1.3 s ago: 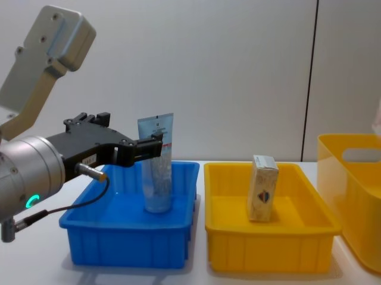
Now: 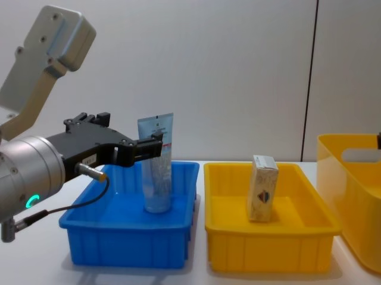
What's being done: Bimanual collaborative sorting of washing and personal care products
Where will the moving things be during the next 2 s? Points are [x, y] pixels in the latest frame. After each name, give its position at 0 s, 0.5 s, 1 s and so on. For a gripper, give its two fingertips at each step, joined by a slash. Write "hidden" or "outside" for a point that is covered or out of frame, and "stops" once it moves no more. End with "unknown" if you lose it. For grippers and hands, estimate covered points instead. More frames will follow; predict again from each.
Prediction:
right gripper: [379, 141]/[380, 128] [374, 116]/[380, 100] [372, 83]/[380, 68] [360, 88]/[380, 73] [348, 103]/[380, 86]

